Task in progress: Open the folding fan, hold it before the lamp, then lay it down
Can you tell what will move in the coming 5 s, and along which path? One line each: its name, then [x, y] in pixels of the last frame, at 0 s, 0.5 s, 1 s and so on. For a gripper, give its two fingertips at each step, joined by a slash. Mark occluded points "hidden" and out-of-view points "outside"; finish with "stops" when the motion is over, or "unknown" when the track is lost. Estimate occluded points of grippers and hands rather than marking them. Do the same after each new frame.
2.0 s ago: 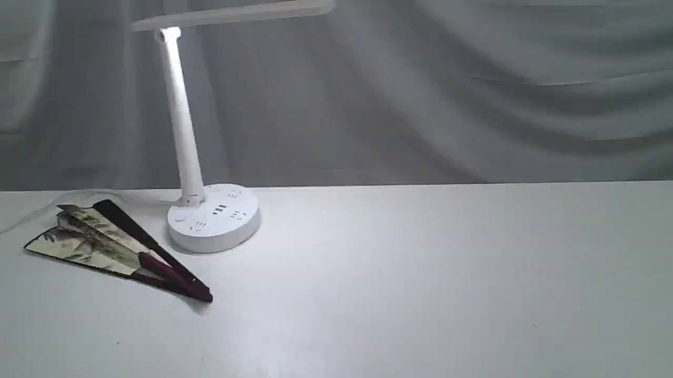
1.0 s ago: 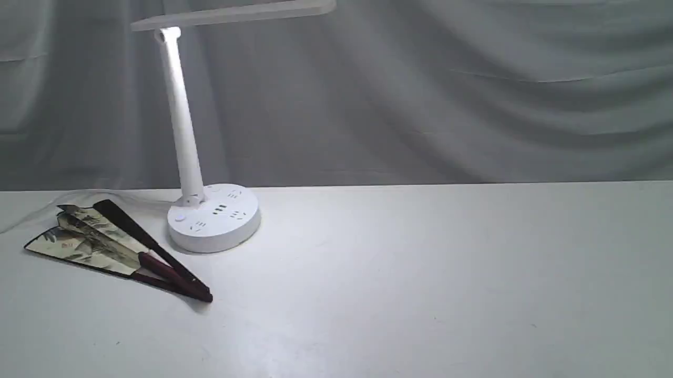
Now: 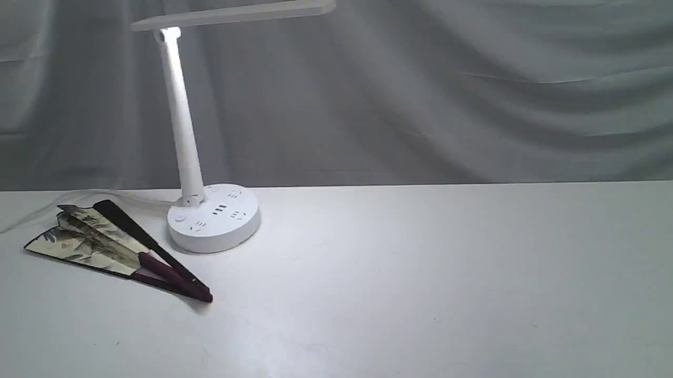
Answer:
robot's left gripper: outside outside outside outside/[32, 235] [57, 280]/[90, 275] [94, 268]/[123, 264] [72, 249]/[99, 244] [94, 250]/[119, 245] [101, 254]/[125, 249] [109, 263]/[111, 263] [104, 280]/[104, 280]
robot's right gripper: outside outside outside outside outside [666, 281]/outside stops

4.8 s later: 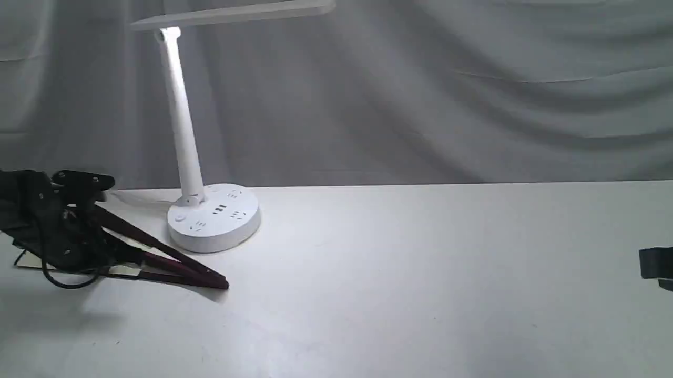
painted folding fan: [117, 251] [113, 255] [110, 257] [110, 257] [110, 257] [110, 257] [110, 258] [110, 259] [110, 260] [109, 264] [118, 277]
robot's left gripper: [107, 272]/[108, 272] [99, 294]/[99, 294] [101, 263]/[110, 263] [111, 280]/[132, 276] [114, 279]/[135, 274] [100, 255]/[121, 244] [81, 255]/[118, 229] [95, 262]/[118, 239] [99, 259]/[120, 235] [105, 264]/[116, 253] [106, 273]/[113, 267]
robot's right gripper: [663, 277]/outside [664, 277]/outside [625, 247]/[666, 249] [466, 245]/[493, 243] [365, 266]/[388, 262] [365, 276]/[388, 273] [372, 287]/[395, 282] [375, 289]/[398, 284] [382, 293]/[404, 286] stops

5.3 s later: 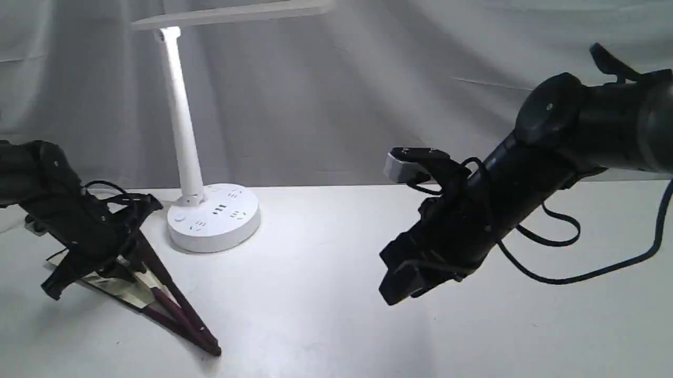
painted folding fan: [129, 283] [182, 297] [180, 305] [176, 314] stops
white desk lamp: [206, 142] [222, 138] stops
robot's left gripper: [136, 275]/[141, 270] [188, 288]/[193, 284] [187, 298]/[192, 294] [181, 315]/[186, 310] [188, 311]/[193, 307] [183, 310]/[201, 294] [152, 299]/[173, 285] [137, 284]/[160, 275] [144, 310]/[166, 301] [138, 310]/[161, 302] [138, 311]/[161, 302]
robot's right gripper: [385, 297]/[408, 290] [411, 318]/[433, 309] [417, 298]/[440, 288] [417, 298]/[441, 288] [417, 298]/[441, 288] [409, 295]/[433, 287] [351, 300]/[374, 302] [297, 289]/[315, 299] [245, 333]/[264, 341] [221, 331]/[241, 340] [216, 325]/[237, 333]

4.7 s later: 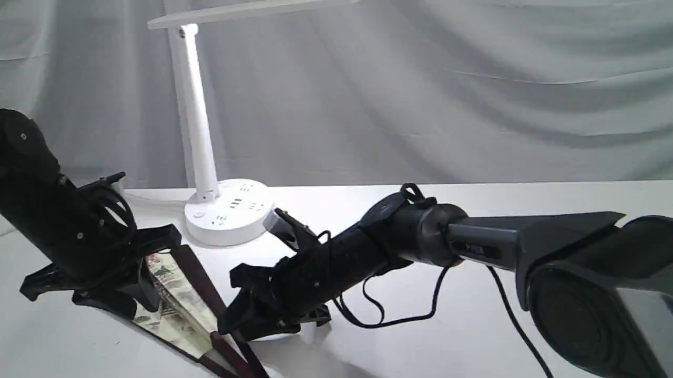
painted folding fan: [178, 313] [178, 313] [177, 313] [175, 313] [174, 313] [174, 315] [173, 316] [216, 308] [222, 279] [221, 266] [278, 248]
robot's left gripper: [138, 310]/[161, 302] [138, 311]/[161, 303] [138, 310]/[161, 302] [138, 308]/[161, 301] [138, 308]/[161, 301] [139, 307]/[161, 300] [138, 308]/[161, 300] [130, 324]/[153, 319] [124, 260]/[146, 255] [118, 255]/[141, 251] [127, 276]/[149, 272]
robot's right gripper: [215, 328]/[237, 336] [217, 325]/[237, 333] [215, 326]/[235, 335] [209, 328]/[228, 338] [222, 338]/[243, 347] [215, 356]/[234, 363] [220, 368]/[226, 370] [255, 344]/[260, 347] [257, 296]/[260, 298] [255, 291]/[258, 294] [315, 260]/[318, 264]

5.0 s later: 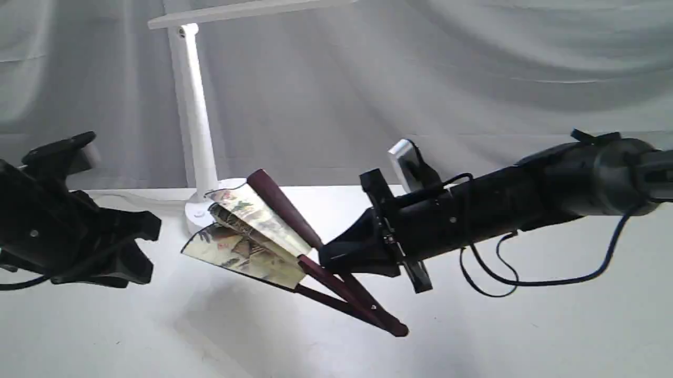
painted folding fan: [278, 248] [369, 256] [392, 247] [411, 240] [411, 240] [411, 243] [408, 244] [404, 244] [401, 240] [415, 262] [422, 275]
robot's left gripper: [127, 276]/[149, 272] [247, 238]/[254, 238] [278, 240]/[285, 240] [243, 249]/[250, 249] [288, 242]/[290, 242] [297, 267]/[320, 251] [355, 286]/[356, 252] [388, 261]/[385, 228] [389, 244]/[388, 237] [399, 249]/[398, 248] [409, 268]/[409, 267]
robot's right gripper: [315, 260]/[318, 264] [411, 270]/[413, 274] [452, 259]/[454, 263] [451, 256]/[453, 260] [451, 256]/[453, 260] [452, 260]/[454, 264] [452, 260]/[454, 264] [448, 262]/[449, 265] [444, 263]/[446, 267] [438, 250]/[451, 279] [433, 252]/[442, 284]

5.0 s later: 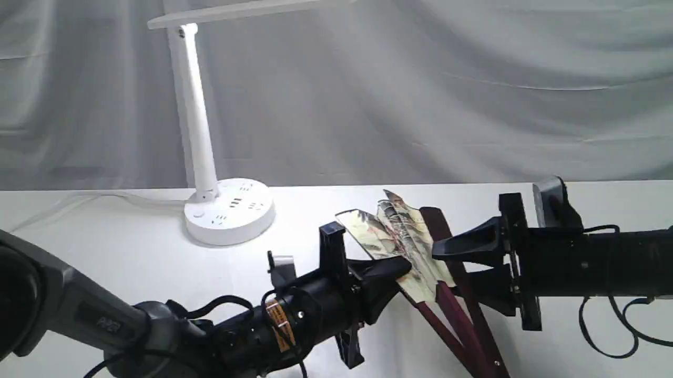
painted folding fan: [422, 275] [420, 269] [418, 247] [427, 222] [445, 204] [453, 201] [461, 197] [458, 182] [452, 165] [392, 168] [331, 171]
robot's left gripper: [409, 268]/[409, 267] [408, 269]/[408, 268] [395, 235]/[394, 234] [381, 211]/[381, 210] [369, 210]/[369, 209] [363, 209]/[363, 207] [356, 209]/[355, 208] [346, 202]/[346, 199] [335, 180]/[335, 178] [279, 194]/[279, 192] [195, 213]/[194, 210]
robot's right gripper: [433, 252]/[442, 284] [436, 252]/[438, 259] [439, 227]/[439, 232] [483, 214]/[483, 220] [566, 202]/[566, 208] [625, 208]/[624, 214] [628, 224]/[626, 230] [627, 224]/[626, 231] [625, 189]/[623, 195] [582, 165]/[581, 171] [503, 175]/[502, 182]

